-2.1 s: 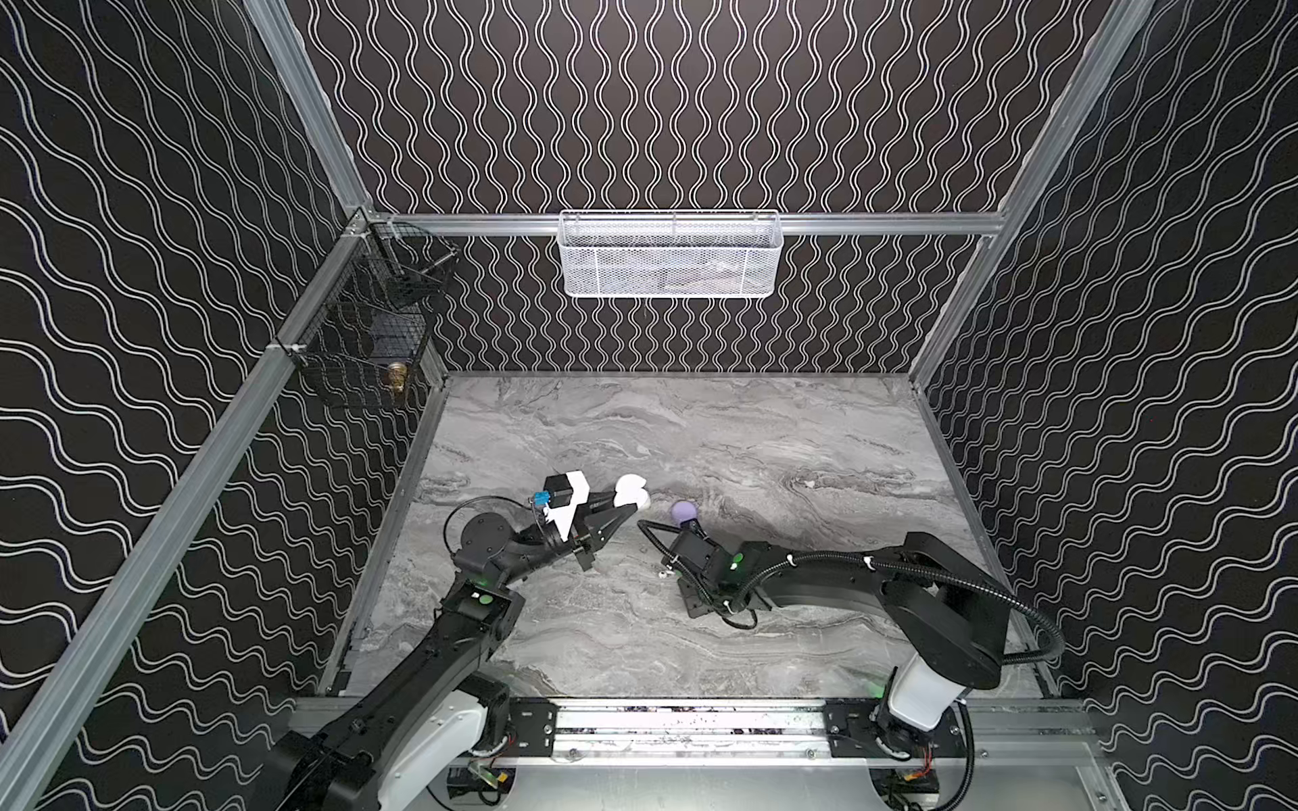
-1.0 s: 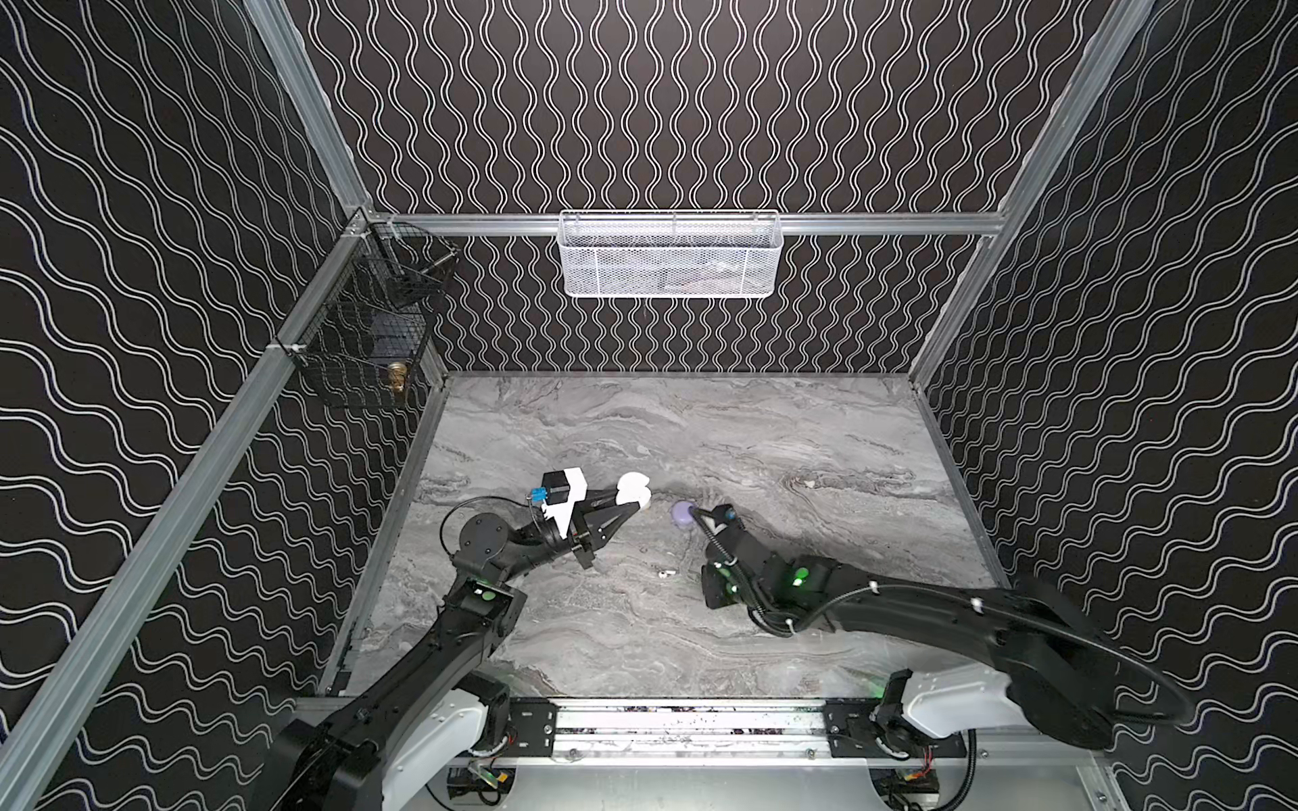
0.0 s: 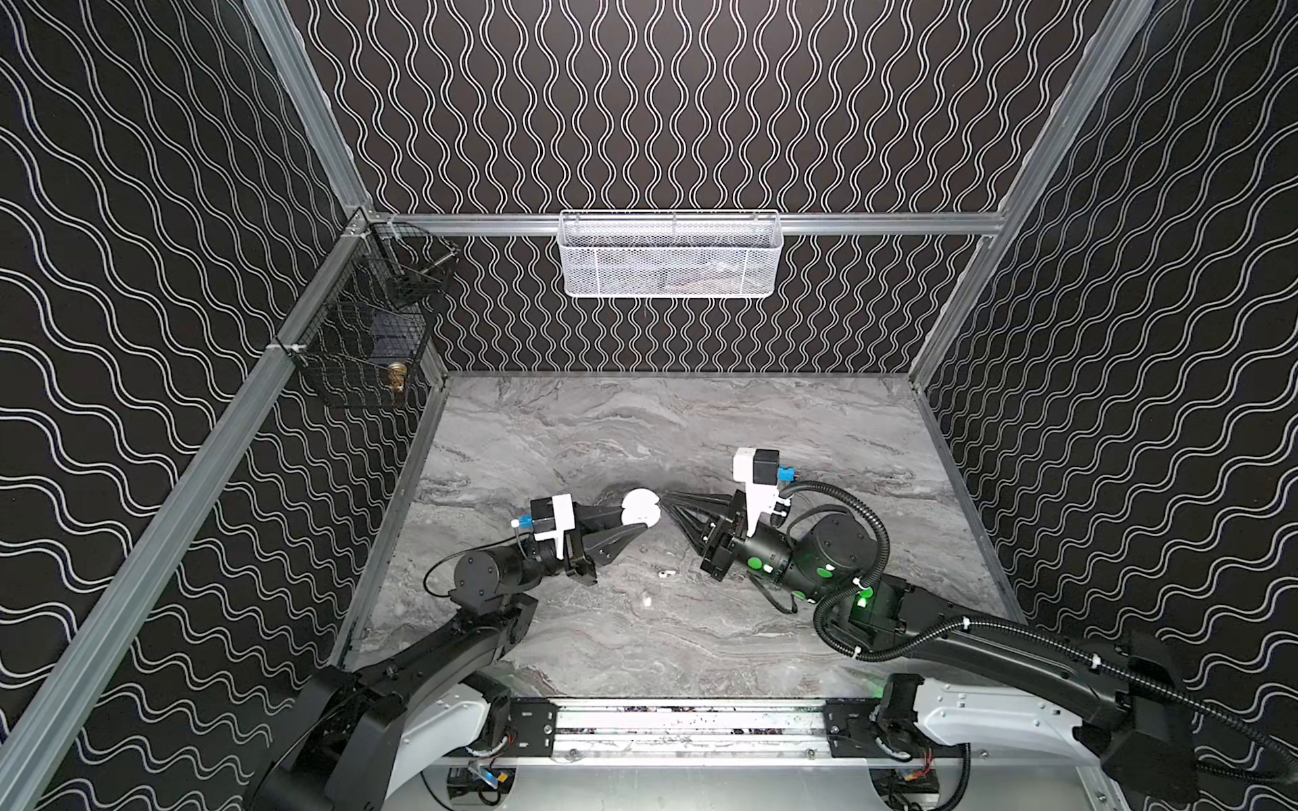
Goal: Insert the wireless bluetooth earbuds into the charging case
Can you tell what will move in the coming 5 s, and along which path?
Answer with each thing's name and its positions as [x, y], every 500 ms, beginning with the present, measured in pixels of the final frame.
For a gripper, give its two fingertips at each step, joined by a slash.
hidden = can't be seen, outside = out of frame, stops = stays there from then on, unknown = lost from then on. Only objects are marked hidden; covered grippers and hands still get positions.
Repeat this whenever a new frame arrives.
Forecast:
white charging case: [641, 507] [605, 469] [588, 460] [586, 461] [586, 462] [587, 463] [589, 464] [590, 464] [593, 467] [602, 481] [630, 520]
first white earbud: [647, 600] [670, 690] [677, 685] hidden hidden [700, 671] hidden hidden hidden [681, 539] [668, 519]
robot's left gripper: [641, 512]/[643, 522] [590, 463]/[596, 468] [587, 464]/[594, 469] [587, 467]/[593, 471] [587, 468]/[593, 472] [587, 468]/[593, 472] [588, 470]/[594, 475] [590, 470]/[595, 475] [591, 470]/[596, 476] [601, 484]/[606, 492] [632, 525]/[634, 536]
robot's right gripper: [663, 500]/[665, 498] [700, 516]/[716, 510] [677, 663]/[703, 638] [677, 693]/[700, 668] [711, 668]/[732, 652] [707, 652]/[730, 636] [694, 677]/[715, 659] [691, 676]/[704, 665] [695, 672]/[701, 667] [680, 590]/[688, 585] [661, 520]/[668, 513]

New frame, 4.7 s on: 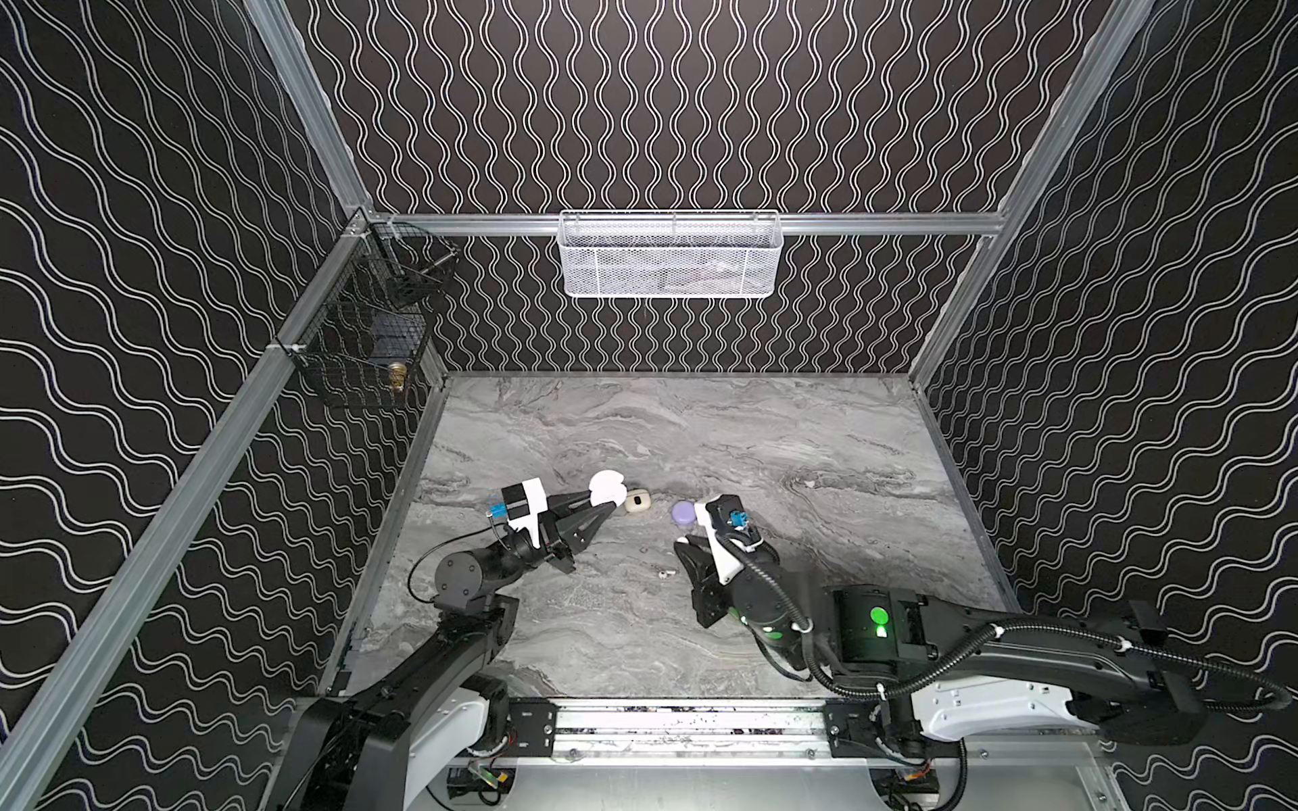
white charging case: [606, 489] [635, 530] [633, 537] [628, 531] [626, 529] [624, 525] [622, 523] [617, 518] [603, 500] [590, 482] [580, 469]
first white earbud: [681, 539] [660, 521] [642, 536] [633, 532] [635, 533] [632, 530] [630, 529] [625, 524] [612, 505] [598, 486] [588, 472]
robot's left gripper: [608, 494]/[612, 502] [637, 537]/[639, 549] [635, 540]/[637, 552] [632, 535]/[634, 547] [628, 532]/[630, 544] [626, 529]/[629, 541] [625, 527]/[627, 538] [622, 528]/[625, 540] [592, 473]/[597, 479] [580, 473]/[586, 479] [580, 474]/[585, 480]
robot's right gripper: [676, 546]/[684, 540] [658, 527]/[665, 520] [640, 540]/[647, 531] [631, 535]/[638, 526] [631, 538]/[638, 529] [619, 536]/[637, 514] [624, 540]/[646, 512] [640, 533]/[661, 509] [661, 516]/[681, 504] [646, 561]/[667, 547] [654, 584]/[674, 571]

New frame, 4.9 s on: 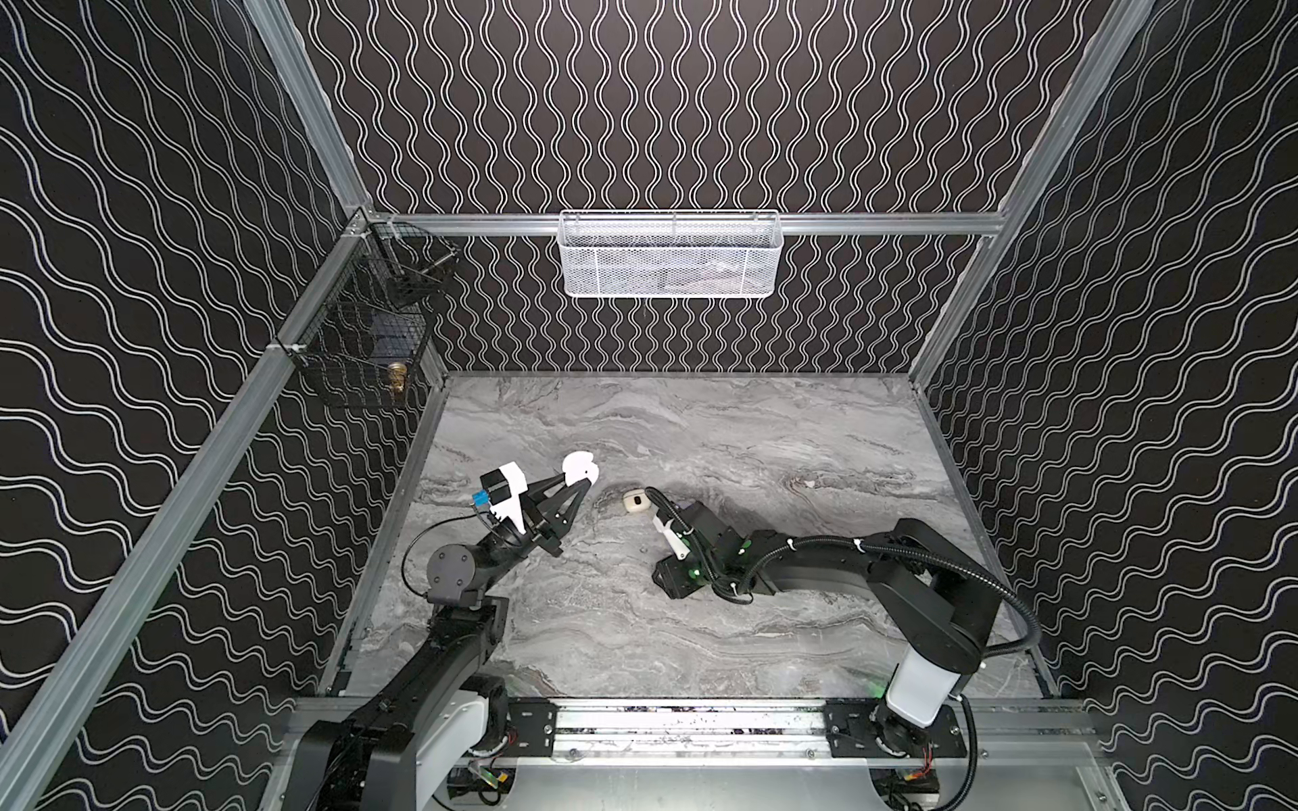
white charging case: [580, 468] [578, 469] [577, 470] [576, 470] [576, 470] [578, 474] [597, 490] [615, 502] stops
robot's left gripper: [581, 474]/[586, 480] [578, 474]/[584, 481] [577, 474]/[582, 481] [577, 475]/[582, 482] [576, 475]/[582, 482] [577, 476]/[583, 483] [595, 492]/[600, 500] [620, 504]/[625, 514] stops
robot's right gripper: [654, 579]/[674, 566] [652, 598]/[669, 587] [650, 579]/[670, 568] [655, 581]/[671, 572] [658, 578]/[666, 573] [661, 565]/[666, 563] [617, 512]/[623, 508] [617, 499]/[624, 495] [611, 500]/[617, 495] [611, 495]/[617, 491] [615, 508]/[620, 503]

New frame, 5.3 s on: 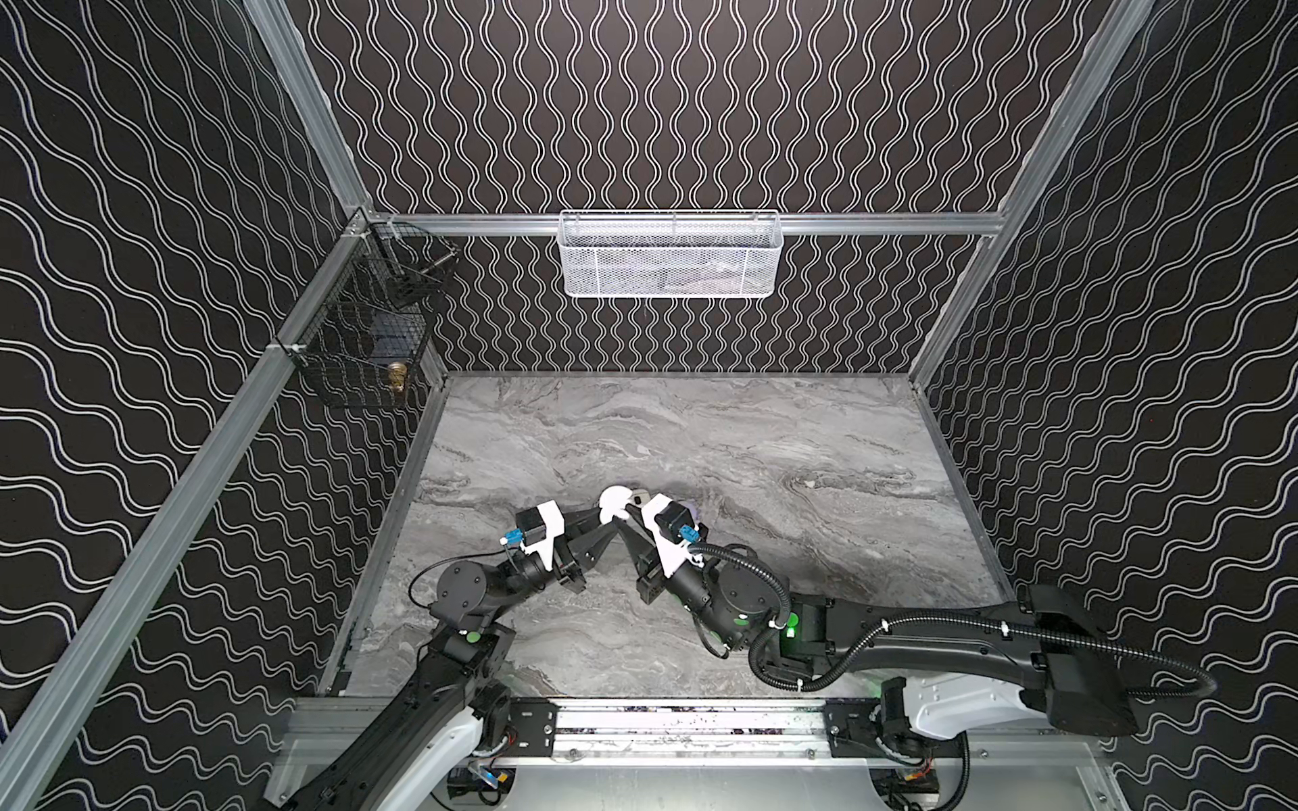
white charging case: [617, 505] [614, 503] [614, 503] [613, 505] [614, 503] [627, 516] [635, 531] [634, 529] [634, 527] [648, 559] [645, 556]
robot's left gripper: [617, 509]/[622, 519] [616, 509]/[621, 518] [615, 508]/[621, 517] [613, 509]/[619, 519] [616, 509]/[621, 518] [626, 518]/[630, 529] [637, 531]/[640, 543] [640, 523]/[643, 533] [630, 535]/[636, 537] [646, 560]/[660, 563] [550, 489]/[599, 484]
robot's right gripper: [616, 518]/[627, 507] [602, 517]/[623, 497] [647, 520]/[656, 513] [630, 508]/[635, 505] [614, 514]/[617, 511] [662, 462]/[671, 456] [631, 498]/[642, 483] [657, 532]/[664, 510] [765, 455]/[823, 459] [839, 500]/[894, 508] [854, 487]/[906, 496]

